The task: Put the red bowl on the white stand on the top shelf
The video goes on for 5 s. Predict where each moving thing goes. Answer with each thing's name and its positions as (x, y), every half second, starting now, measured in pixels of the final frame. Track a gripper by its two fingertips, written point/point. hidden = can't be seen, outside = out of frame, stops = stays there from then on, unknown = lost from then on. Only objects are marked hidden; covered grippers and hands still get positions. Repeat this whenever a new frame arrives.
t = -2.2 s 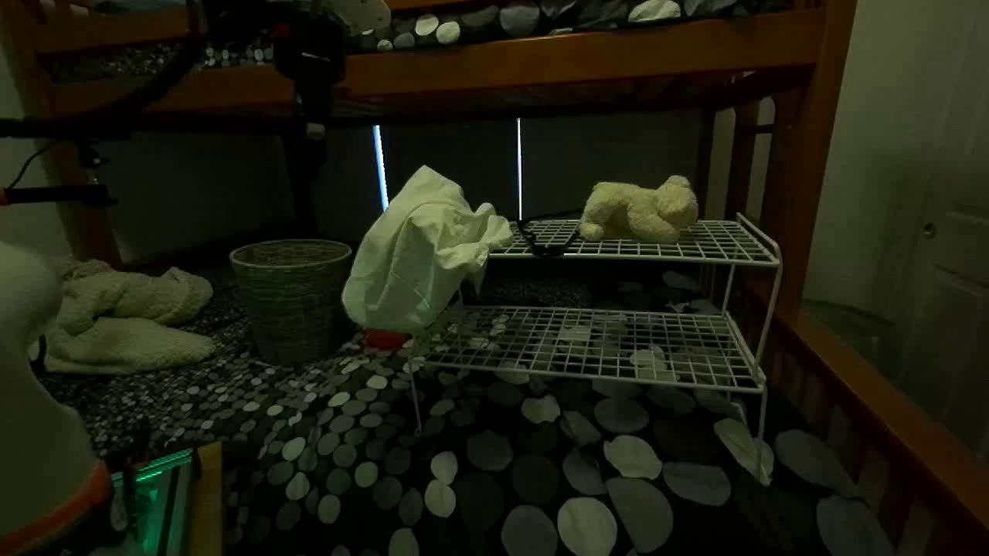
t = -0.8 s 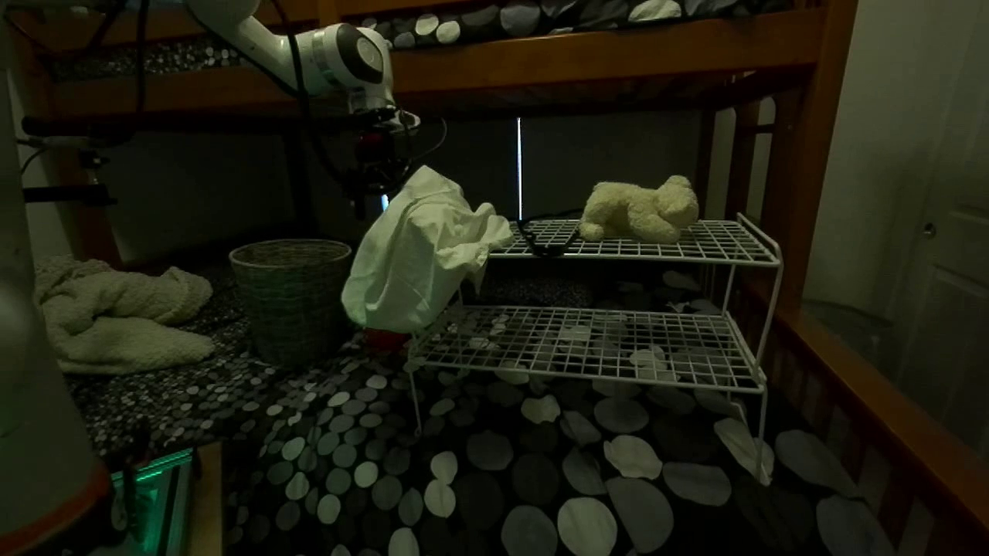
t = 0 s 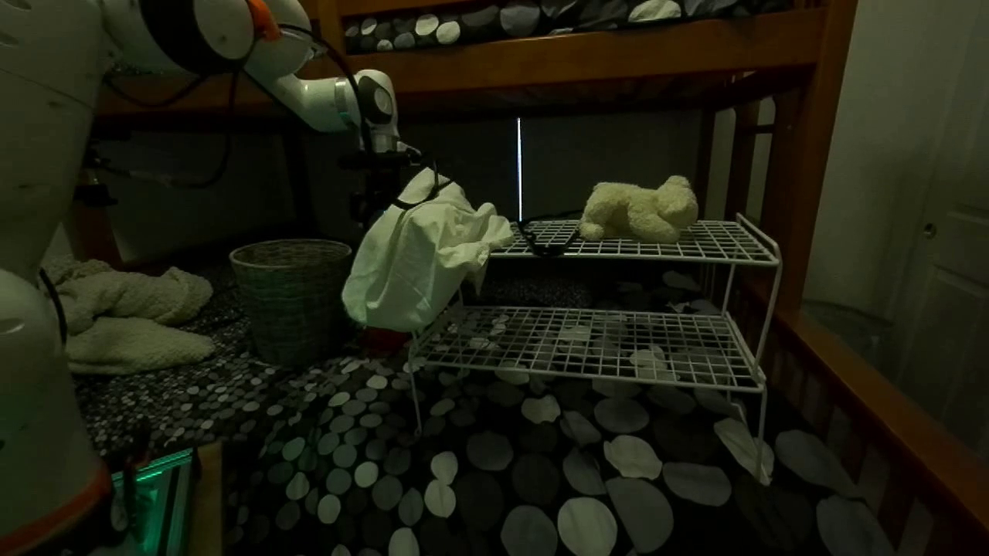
gripper: (410, 235)/(372, 238) (403, 260)/(366, 264) (412, 251)/(374, 261) (409, 199)/(374, 220) (416, 211)/(382, 228) (415, 242)/(382, 252) (413, 254)/(384, 263) (422, 255)/(396, 263) (419, 258)/(404, 267) (431, 273)/(420, 284) (406, 293)/(388, 298)

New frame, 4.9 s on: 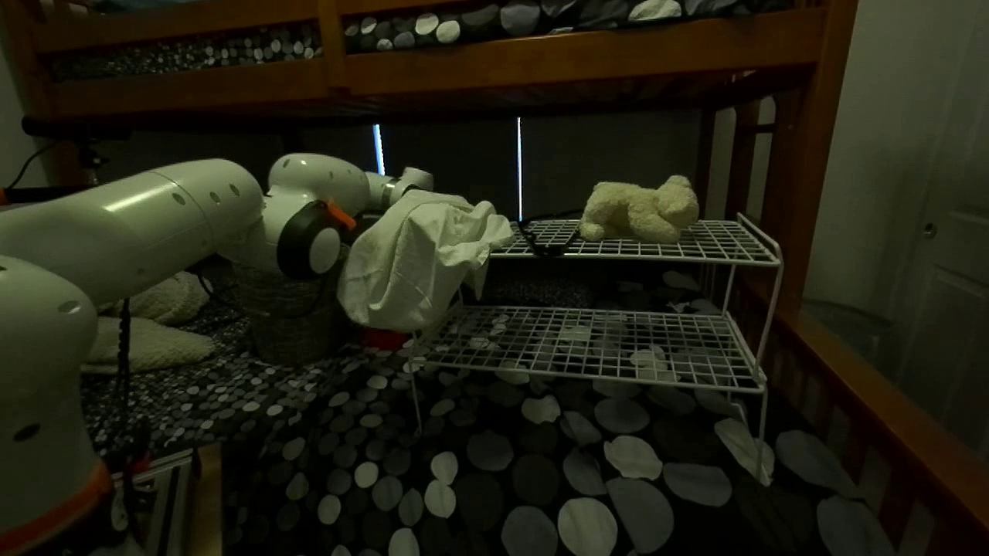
red bowl: (388, 332) (388, 332) (388, 332) (388, 332) (388, 332) (388, 332) hidden hidden hidden hidden (324, 255)
gripper: (408, 292)/(390, 298) (409, 294)/(383, 298) (420, 299)/(390, 302) (427, 323)/(395, 323) (417, 330)/(402, 330) (409, 328)/(408, 328) (409, 290)/(408, 291) (386, 259)/(385, 259) (373, 242)/(372, 242) (365, 236)/(364, 236) (329, 230)/(329, 231)

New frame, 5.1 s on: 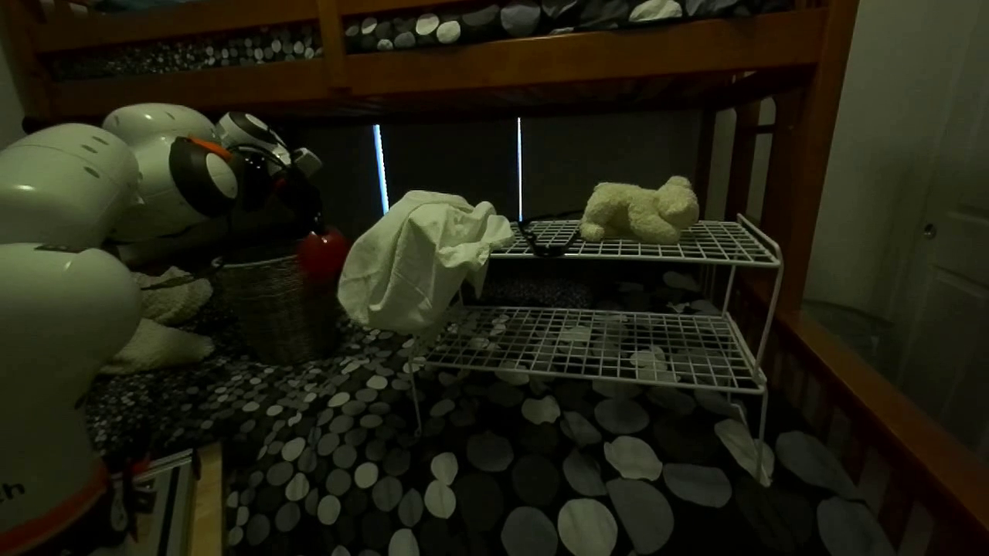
red bowl: (324, 255) (316, 242) (307, 229) (301, 216) (297, 203) (292, 197) (287, 188) (284, 163) (269, 157) (264, 142) (243, 113)
gripper: (327, 230)/(326, 231) (322, 227)/(322, 228) (312, 204)/(312, 205) (308, 196)/(308, 197) (305, 171)/(304, 172) (292, 170)/(292, 171) (296, 162)/(296, 164) (288, 137)/(287, 138) (270, 138)/(270, 139) (273, 115)/(272, 116) (247, 89)/(247, 90)

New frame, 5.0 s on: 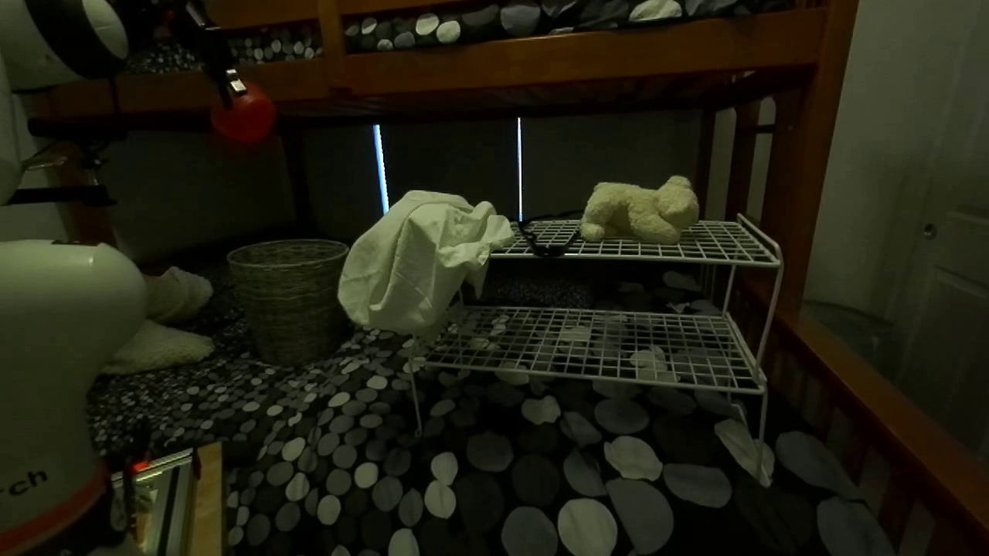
red bowl: (243, 113) (244, 105) (243, 80) (232, 72) (220, 46) (199, 24) (242, 23) (302, 26) (362, 24) (422, 21) (482, 19)
gripper: (247, 89)/(247, 90) (247, 82)/(247, 83) (231, 54)/(232, 55) (215, 48)/(216, 50) (208, 23)/(209, 25) outside (167, 5)/(169, 7) (271, 1)/(273, 3) (430, 5)/(430, 6) (483, 12)/(482, 11) (488, 24)/(488, 23)

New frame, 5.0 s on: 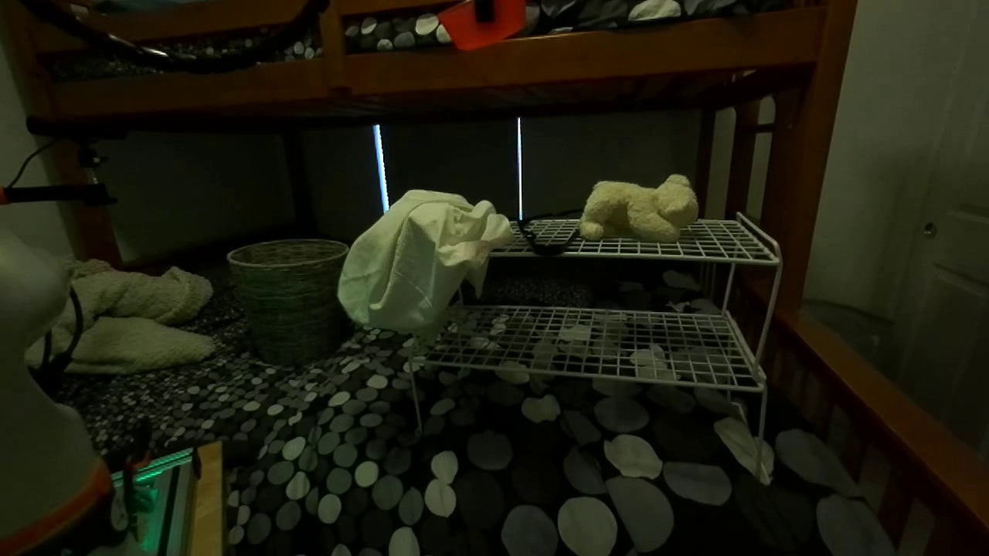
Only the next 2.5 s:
red bowl: (482, 19) (538, 110) (558, 173) (540, 198) (547, 222) (547, 222)
gripper: (488, 24)/(488, 23) (556, 128)/(556, 127) (561, 180)/(561, 180) (541, 199)/(541, 198) (551, 219)/(549, 215) (515, 160)/(506, 152)

